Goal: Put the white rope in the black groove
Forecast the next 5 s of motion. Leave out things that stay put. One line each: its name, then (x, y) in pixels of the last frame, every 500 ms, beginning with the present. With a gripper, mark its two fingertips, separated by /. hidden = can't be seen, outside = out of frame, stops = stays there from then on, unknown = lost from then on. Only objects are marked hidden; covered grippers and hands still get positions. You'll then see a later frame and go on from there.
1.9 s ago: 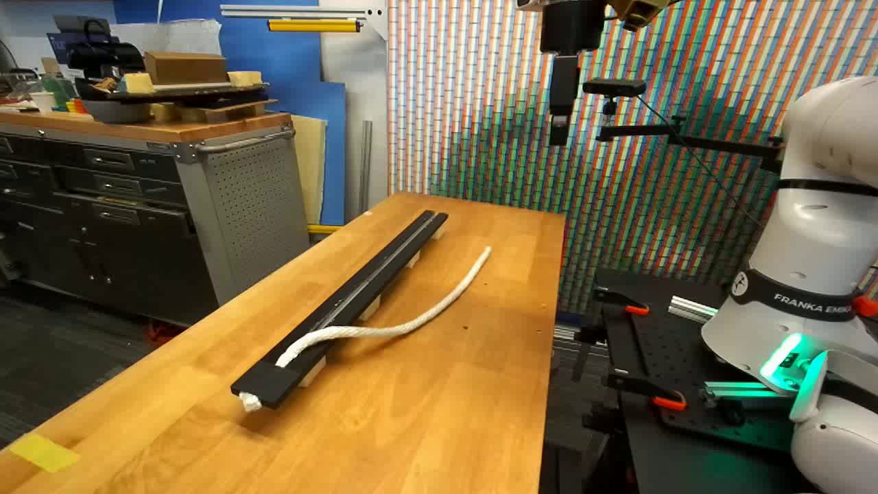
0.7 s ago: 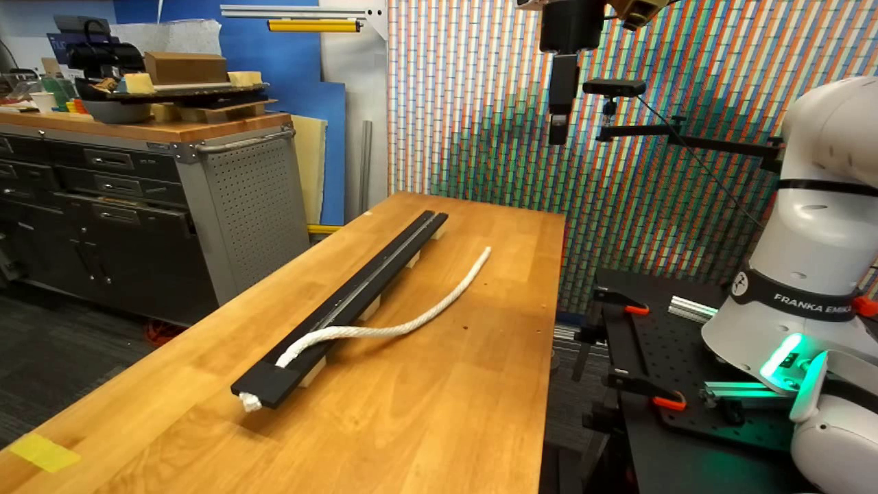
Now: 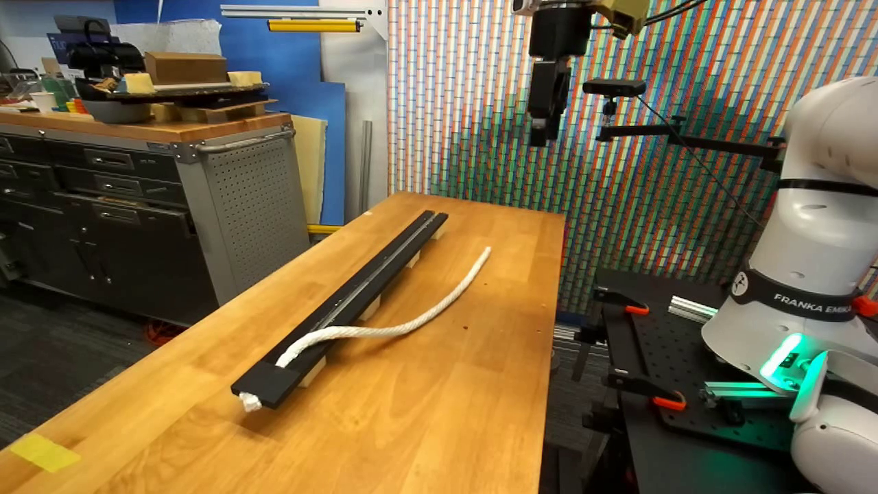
gripper: (549, 139)/(538, 147) (533, 147)/(506, 151) (528, 162)/(496, 169) (524, 164)/(492, 171) (523, 196)/(487, 198) (510, 214)/(472, 212) (510, 231)/(473, 230) (508, 242)/(471, 242) (504, 250)/(468, 249) (502, 254)/(469, 254) (489, 256)/(475, 256)

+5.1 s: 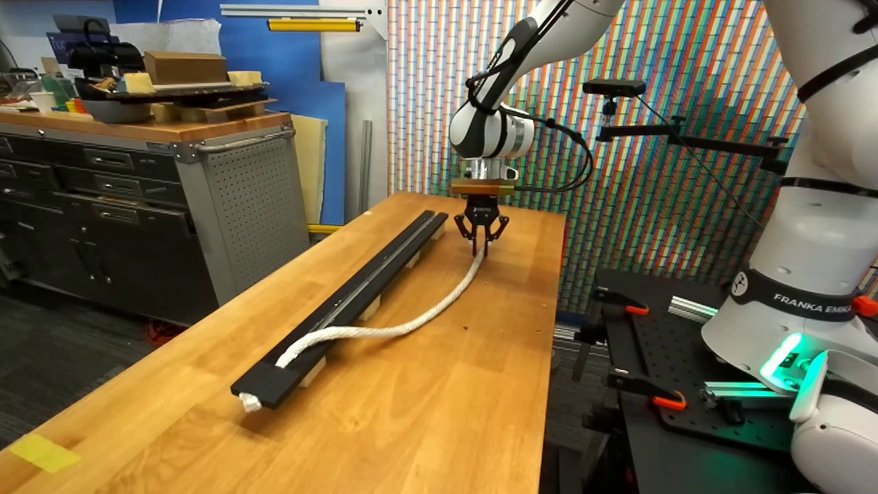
white rope: (394, 331) (392, 326) (381, 308) (370, 289) (370, 288) (363, 284) stops
gripper: (487, 256)/(476, 256) (482, 253)/(479, 253) (477, 227)/(473, 226) (458, 192)/(454, 191) (444, 186)/(441, 185) (439, 188)/(435, 187) (437, 204)/(433, 203) (435, 209)/(431, 208) (436, 217)/(433, 216) (438, 216)/(432, 214) (453, 210)/(430, 203)

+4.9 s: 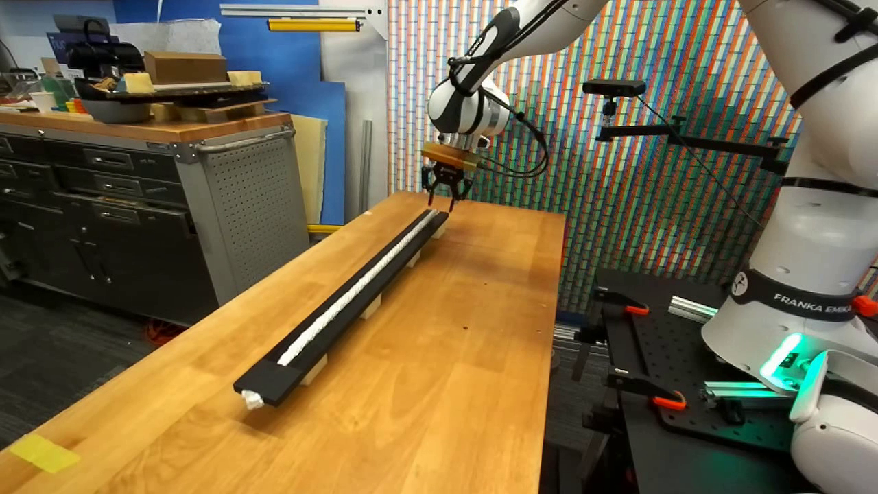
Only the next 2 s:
gripper: (451, 211)/(431, 206) (451, 202)/(421, 193) (452, 188)/(419, 183) (478, 186)/(448, 190) (493, 188)/(468, 197)

